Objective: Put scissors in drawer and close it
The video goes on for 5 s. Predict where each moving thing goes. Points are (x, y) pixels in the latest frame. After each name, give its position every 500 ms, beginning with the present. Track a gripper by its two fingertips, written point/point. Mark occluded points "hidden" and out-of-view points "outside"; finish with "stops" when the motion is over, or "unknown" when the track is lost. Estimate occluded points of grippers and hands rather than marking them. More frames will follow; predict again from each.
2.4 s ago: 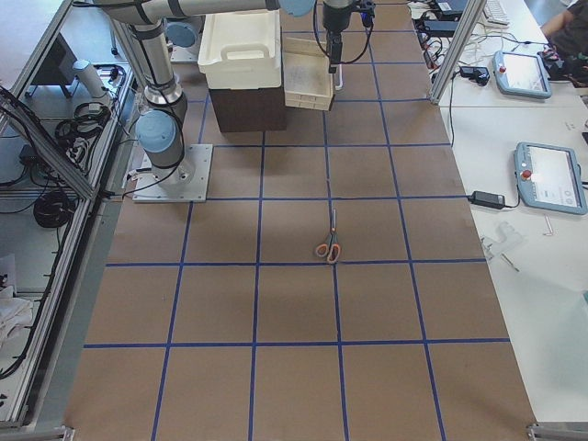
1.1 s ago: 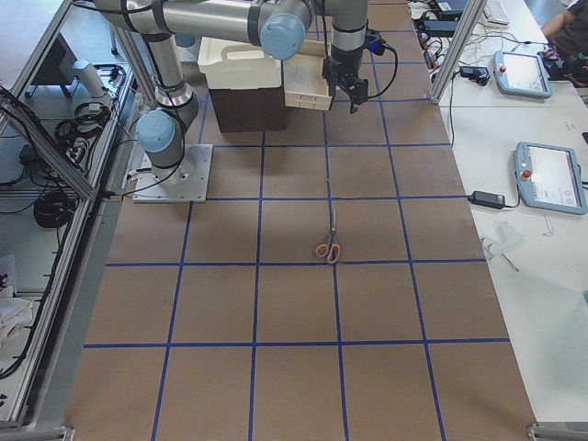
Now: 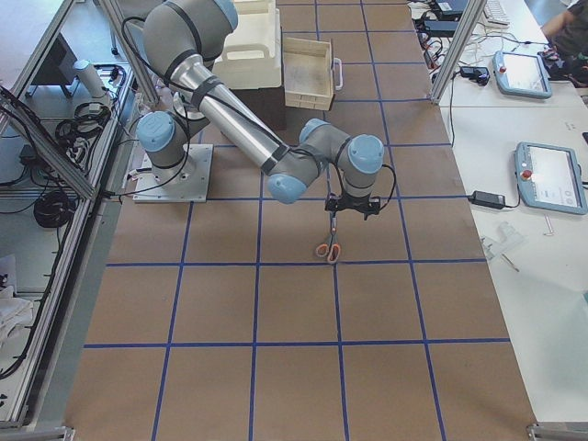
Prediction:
orange-handled scissors: (330, 241) (330, 241) (330, 241) (330, 241) (330, 241) (330, 241) (331, 237) (331, 198) (331, 160) (329, 127) (319, 104)
robot's right gripper: (335, 216)/(363, 219) (327, 229)/(354, 229) (324, 233)/(350, 231) (320, 235)/(346, 234) (319, 238)/(343, 238) (322, 240)/(335, 240) (326, 238)/(336, 238) (332, 214)/(343, 214) (333, 158)/(343, 159) (329, 115)/(339, 116) (317, 79)/(326, 81)

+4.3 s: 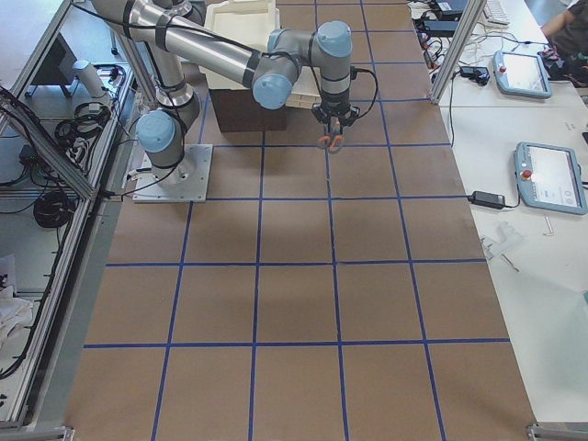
orange-handled scissors: (332, 135) (322, 112) (313, 89) (304, 66) (304, 67) (304, 71) (304, 75) stops
robot's right gripper: (331, 130)/(341, 131) (322, 89)/(331, 90) (306, 68)/(315, 69) (301, 64)/(310, 64) (300, 65)/(308, 64) (299, 70)/(308, 69) (299, 71)/(308, 70) (294, 57)/(316, 54) (300, 51)/(325, 50) (305, 68)/(331, 74) (311, 76)/(334, 88)

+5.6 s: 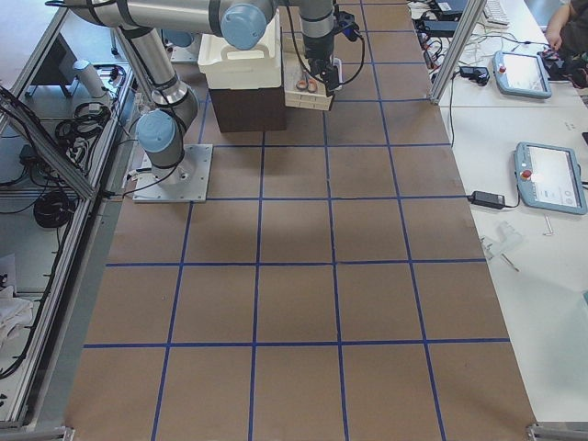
orange-handled scissors: (305, 78) (305, 78) (305, 78) (305, 78) (305, 78) (305, 78) (305, 78) (304, 78) (300, 76) (295, 75) (286, 75)
wooden drawer with white handle: (309, 74) (309, 74) (309, 74) (309, 74) (309, 74) (309, 74) (309, 74) (308, 74) (304, 73) (300, 73) (289, 72)
robot's left gripper: outside/(334, 8) (351, 30)/(354, 41) (355, 55)/(358, 67) (347, 63)/(351, 76) (351, 71)/(355, 83) (347, 78)/(351, 91) (345, 82)/(349, 95) (341, 83)/(345, 97) (336, 82)/(339, 97) (331, 81)/(335, 95) (321, 79)/(324, 94)
robot's right gripper: (316, 76)/(330, 95) (316, 85)/(324, 104) (320, 78)/(321, 99) (328, 56)/(327, 76) (328, 54)/(326, 73) (326, 53)/(325, 70) (324, 49)/(324, 67) stops

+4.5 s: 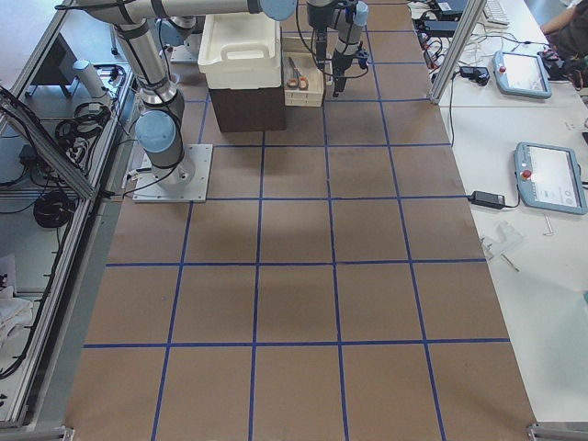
wooden drawer with white handle: (300, 73) (290, 72) (281, 71) (272, 71) (267, 71) (265, 71) stops
robot's left gripper: (332, 81)/(335, 96) (322, 79)/(325, 94) (312, 76)/(314, 92) (305, 73)/(307, 89) (296, 70)/(297, 87) (291, 68)/(291, 84) (292, 65)/(291, 82) (298, 64)/(296, 81) (307, 44)/(304, 60) (308, 10)/(307, 24) outside/(305, 6)

